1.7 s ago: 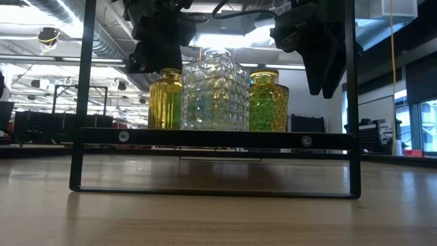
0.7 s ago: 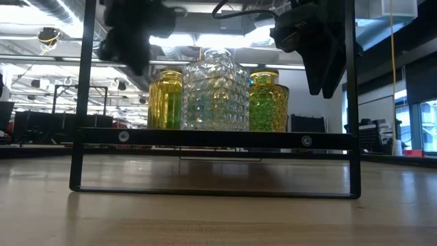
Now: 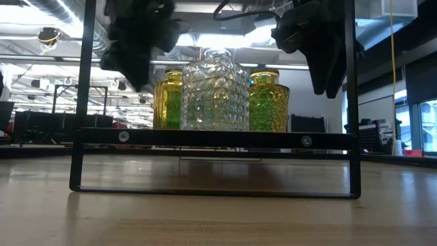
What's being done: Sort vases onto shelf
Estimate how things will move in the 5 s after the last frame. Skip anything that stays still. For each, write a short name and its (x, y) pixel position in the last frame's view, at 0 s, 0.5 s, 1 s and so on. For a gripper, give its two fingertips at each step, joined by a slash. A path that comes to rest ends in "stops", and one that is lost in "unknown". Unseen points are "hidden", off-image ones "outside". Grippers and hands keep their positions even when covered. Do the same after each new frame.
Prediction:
robot's left gripper: (139, 89)/(144, 83) (80, 75)/(80, 70) (72, 87)/(71, 84) (72, 87)/(71, 84) (78, 88)/(78, 85) (80, 88)/(79, 86) (79, 88)/(78, 85) (79, 87)/(79, 85) (86, 88)/(86, 85) stops
robot's right gripper: (320, 94)/(330, 97) (392, 47)/(397, 53) outside outside outside outside outside outside outside outside outside

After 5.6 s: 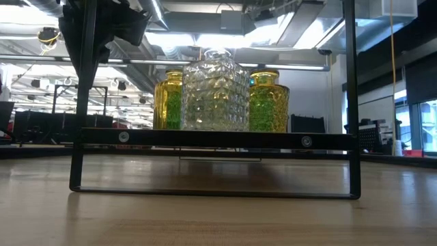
tall clear diamond-pattern vase: hidden hidden hidden hidden hidden (364, 58) (317, 45) (297, 67) (278, 71) stops
square clear textured vase: (215, 93) (215, 93) (215, 93) (215, 93) (215, 93) (215, 93) (215, 93) (214, 93) (208, 92) stops
black metal-frame shelf: (216, 113) (216, 113) (216, 113) (216, 113) (216, 113) (216, 113) (216, 113) (214, 113) (205, 113) (201, 113) (201, 113)
robot's left gripper: (87, 88)/(87, 85) (87, 87)/(86, 84) (102, 88)/(103, 85) (102, 88)/(102, 85) (102, 88)/(103, 85) (100, 87)/(100, 84) (93, 88)/(93, 85) (75, 90)/(74, 89) (73, 89)/(72, 89) (75, 89)/(73, 89) (70, 91)/(69, 89)
robot's right gripper: outside outside outside outside (436, 95)/outside (344, 19)/(349, 40) (310, 18)/(315, 33) (289, 25)/(294, 40) (271, 35)/(278, 52) (271, 36)/(281, 57) outside/(280, 22)

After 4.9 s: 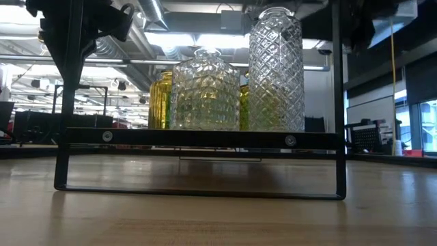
tall clear diamond-pattern vase: (276, 72) (276, 72) (276, 72) (276, 72) (280, 73) (287, 74) stops
square clear textured vase: (206, 92) (206, 92) (206, 92) (206, 92) (210, 93) (218, 93) stops
black metal-frame shelf: (201, 113) (201, 113) (201, 113) (201, 113) (209, 113) (221, 113) stops
robot's left gripper: (74, 89)/(73, 89) (60, 140)/(65, 136) (105, 145)/(113, 140) (106, 138)/(114, 131) (122, 139)/(126, 136) (128, 133)/(130, 132) (107, 35)/(107, 35) outside outside outside outside
robot's right gripper: (271, 11)/(281, 38) outside outside outside outside outside outside outside outside stops

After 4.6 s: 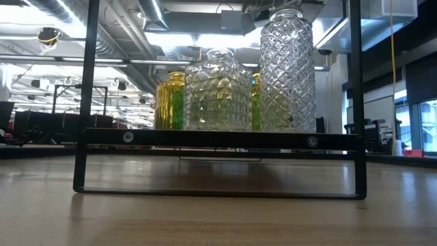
smooth clear carafe vase: hidden hidden hidden (127, 46) (141, 57) (157, 61) (158, 66) (160, 66) (168, 67) (173, 68) (173, 68)
square clear textured vase: (218, 93) (218, 93) (218, 93) (218, 93) (218, 93) (230, 91) stops
robot's left gripper: outside outside (101, 22)/(99, 20) (130, 31)/(129, 29) (138, 42)/(137, 38) (152, 37)/(151, 31) (153, 42)/(153, 31) (168, 34)/(168, 18) (178, 29)/(180, 14) outside outside

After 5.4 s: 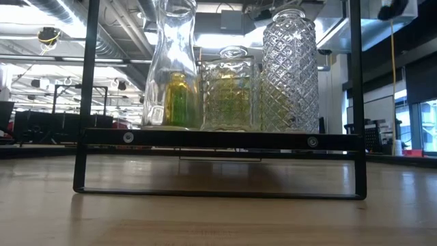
robot's left gripper: outside outside (109, 26)/(106, 13) (110, 59)/(106, 45) (111, 62)/(106, 53) stops
robot's right gripper: outside outside/(388, 2) (351, 33)/(352, 42) (340, 63)/(343, 71) (337, 78)/(336, 86) stops

